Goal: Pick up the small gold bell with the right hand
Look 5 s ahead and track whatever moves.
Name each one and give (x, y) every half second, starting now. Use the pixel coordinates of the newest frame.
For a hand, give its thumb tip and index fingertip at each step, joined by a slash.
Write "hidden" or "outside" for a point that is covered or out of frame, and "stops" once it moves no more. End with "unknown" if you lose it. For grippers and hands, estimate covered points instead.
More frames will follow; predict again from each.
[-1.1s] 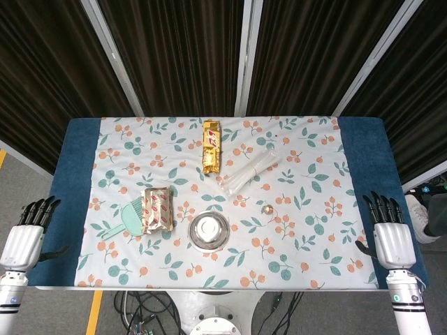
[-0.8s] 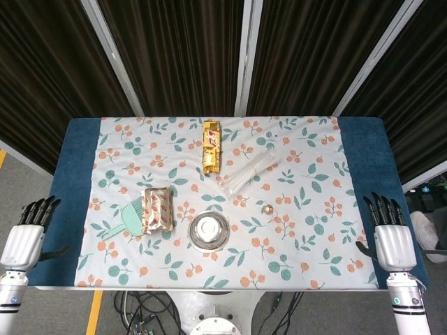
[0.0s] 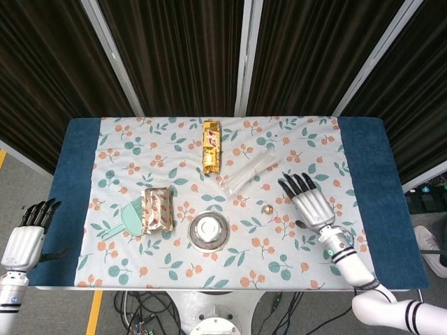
small gold bell: (267, 209) (267, 209) (267, 209) (267, 209) (267, 209) (267, 209) (267, 209) (268, 209) (268, 209) (275, 196) (281, 196)
left robot hand: (68, 249)/(61, 202) (69, 249)/(61, 202) (70, 249)/(62, 202) (70, 249)/(62, 202) (70, 250)/(63, 203) (71, 251)/(64, 203) (71, 251)/(64, 204) (71, 251)/(65, 205) (72, 252)/(65, 205) (74, 252)/(69, 206) (76, 252)/(71, 206)
right robot hand: (296, 222)/(279, 181) (278, 214)/(263, 187) (274, 212)/(263, 192) (273, 212)/(265, 198) (272, 210)/(268, 202) (271, 208)/(268, 204) (270, 208)/(268, 204) (270, 208)/(268, 204) (270, 207)/(268, 204) (279, 197)/(277, 193) (284, 195)/(283, 192)

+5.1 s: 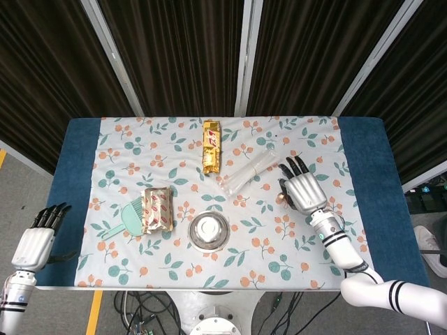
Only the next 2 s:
small gold bell: (281, 196) (282, 196) (285, 195) (288, 202) (285, 209)
right robot hand: (285, 195)/(284, 192) (286, 195)/(284, 192) (288, 196)/(287, 193) (291, 202)/(289, 199) (290, 210)/(287, 204)

